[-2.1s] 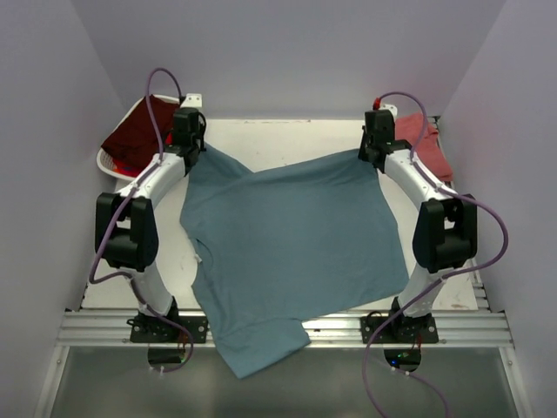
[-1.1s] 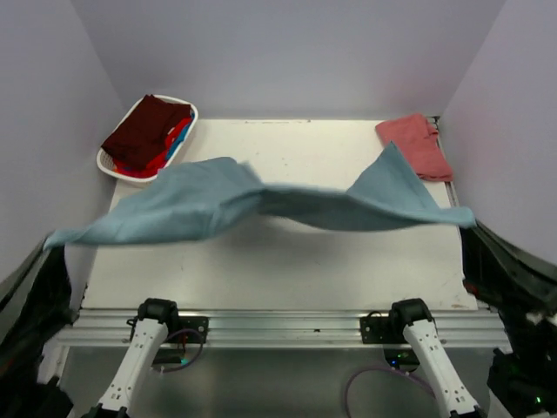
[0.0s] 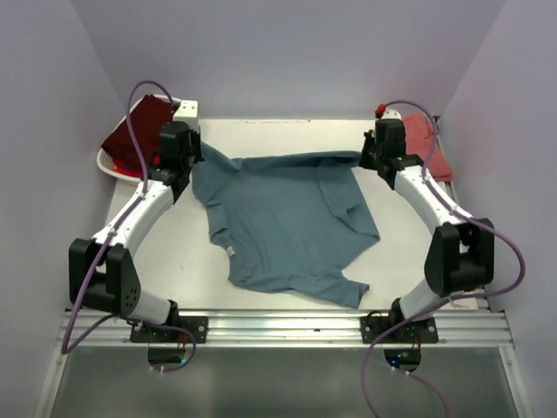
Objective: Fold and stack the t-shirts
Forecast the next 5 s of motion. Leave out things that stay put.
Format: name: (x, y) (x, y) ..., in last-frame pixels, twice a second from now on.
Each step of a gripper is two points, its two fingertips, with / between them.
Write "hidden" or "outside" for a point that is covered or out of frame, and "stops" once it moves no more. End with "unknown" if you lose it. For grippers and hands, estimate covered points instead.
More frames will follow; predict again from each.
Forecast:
blue-grey t-shirt: (285, 219) (277, 204) (274, 203) (292, 246) (296, 213) (291, 203) (281, 228) (286, 260) (292, 247) (293, 232) (295, 213)
robot's left gripper: (194, 143)/(194, 143) (199, 140)/(199, 140) (2, 288)/(2, 288) (187, 62)/(187, 62) (210, 153)/(210, 153) (195, 129)/(195, 129) (28, 291)/(28, 291) (173, 126)/(173, 126) (192, 168)/(192, 168) (187, 143)/(187, 143) (185, 109)/(210, 108)
robot's right gripper: (363, 159)/(363, 159) (360, 160)/(360, 160) (500, 264)/(500, 264) (390, 103)/(390, 103) (372, 167)/(372, 167) (373, 148)/(373, 148) (491, 244)/(491, 244) (394, 160)/(394, 160) (382, 182)/(382, 182) (375, 150)/(375, 150) (366, 126)/(389, 131)

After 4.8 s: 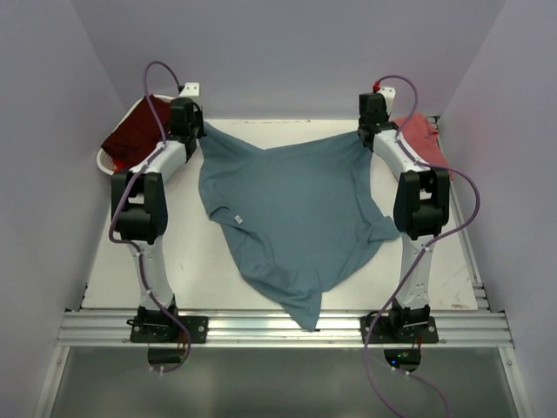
blue-grey t-shirt: (295, 213) (295, 212) (294, 211) (294, 211) (291, 213) (289, 215) (289, 215) (289, 215) (297, 214) (309, 214) (315, 216)
robot's left gripper: (197, 124)/(197, 124) (196, 89)/(226, 89) (242, 167)/(242, 167) (259, 200)/(259, 200) (250, 211)/(250, 211) (245, 216)/(245, 216) (240, 217)/(240, 217) (240, 214)/(240, 214) (238, 215)/(238, 215) (233, 221)/(233, 221) (220, 218)/(220, 218)
robot's right gripper: (373, 133)/(377, 133) (365, 129)/(387, 133) (363, 161)/(363, 161) (350, 186)/(350, 186) (359, 182)/(359, 182) (364, 186)/(364, 186) (363, 188)/(375, 190) (359, 200)/(370, 202) (370, 200)/(370, 200) (388, 199)/(388, 199) (396, 198)/(397, 198)

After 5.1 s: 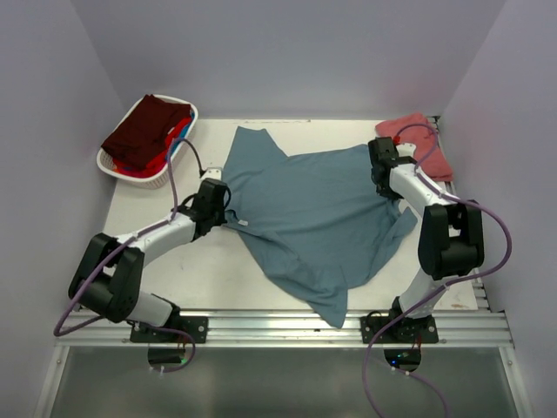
blue-grey t-shirt: (316, 216) (316, 216) (310, 212) (304, 209) (295, 210) (285, 211) stops
robot's left gripper: (217, 215)/(217, 215) (252, 208)/(252, 208) (250, 219)/(250, 219) (229, 212)/(229, 212) (214, 210)/(214, 210) (208, 211)/(208, 211) (209, 211)/(209, 211) (208, 212)/(208, 212) (208, 212)/(208, 212) (222, 196)/(222, 196) (235, 202)/(235, 202)
robot's right gripper: (397, 197)/(397, 197) (393, 197)/(393, 197) (390, 197)/(391, 197) (386, 205)/(386, 205) (403, 207)/(415, 211) (387, 199)/(388, 200) (342, 168)/(342, 168) (361, 181)/(361, 181) (397, 183)/(397, 183) (358, 185)/(358, 185) (345, 189)/(345, 189)

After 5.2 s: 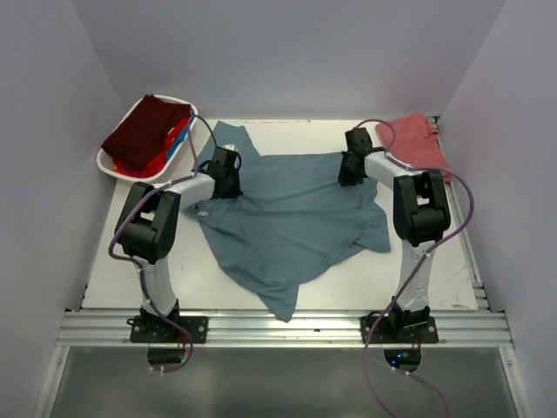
blue-grey t-shirt: (285, 212) (289, 196) (291, 183) (291, 183) (290, 183) (290, 183) (290, 183) (290, 183) (287, 186) (285, 189) (279, 186)
robot's left gripper: (236, 194)/(236, 194) (248, 158)/(248, 158) (239, 142)/(246, 142) (260, 172)/(276, 176) (267, 214)/(280, 218) (275, 225)/(284, 228) (275, 228)/(275, 228) (235, 218)/(235, 218) (197, 259)/(197, 259) (184, 243)/(184, 243) (179, 226)/(179, 226)
robot's right gripper: (344, 184)/(344, 184) (349, 155)/(349, 155) (353, 149)/(353, 149) (344, 147)/(355, 149) (337, 184)/(349, 185) (339, 191)/(350, 191) (344, 193)/(348, 193) (345, 193)/(348, 194) (345, 198)/(348, 198) (345, 199)/(347, 199) (343, 202)/(344, 202)

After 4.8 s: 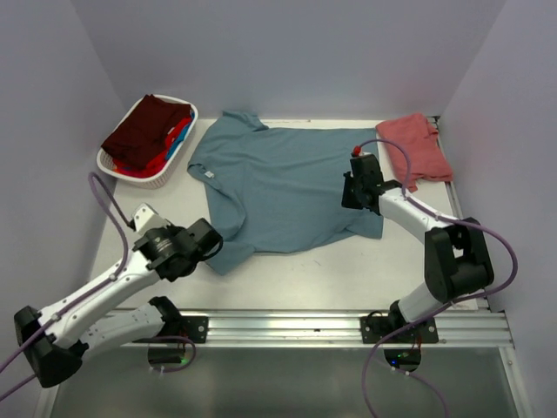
blue-grey t-shirt: (285, 188) (273, 183) (261, 194) (261, 199) (267, 197) (274, 196) (281, 193) (287, 192) stops
robot's left gripper: (177, 240)/(177, 240) (150, 218)/(150, 218) (147, 242)/(147, 242) (143, 249)/(163, 223) (166, 201)/(188, 183) (197, 197)/(220, 186) (234, 192)/(245, 190) (232, 211)/(240, 209) (235, 207)/(249, 204) (238, 208)/(249, 205) (236, 200)/(236, 200)
robot's right gripper: (343, 202)/(345, 202) (343, 200)/(344, 200) (342, 199)/(343, 199) (340, 206)/(340, 207) (342, 212)/(342, 212) (369, 176)/(369, 176) (355, 161)/(355, 161) (347, 167)/(347, 167) (347, 173)/(347, 173) stops

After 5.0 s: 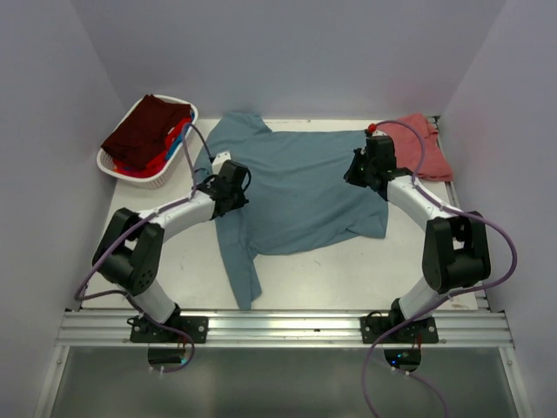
blue-grey t-shirt: (287, 192) (281, 198) (274, 207) (270, 212) (270, 210) (269, 207) (269, 197) stops
robot's left gripper: (238, 200)/(238, 200) (197, 232)/(197, 232) (177, 236)/(177, 236) (160, 209)/(184, 192) (204, 207)/(204, 207) (217, 181)/(217, 181) (224, 166)/(227, 165) (217, 178)/(233, 172) (217, 195)/(234, 190) (226, 197)/(243, 194) (223, 207)/(240, 204)
robot's right gripper: (345, 177)/(345, 177) (346, 178)/(346, 178) (344, 183)/(344, 183) (346, 184)/(346, 184) (345, 189)/(345, 189) (357, 204)/(357, 204) (362, 218)/(367, 219) (367, 221)/(376, 223) (367, 225)/(367, 225) (373, 221)/(374, 221) (375, 236)/(375, 236)

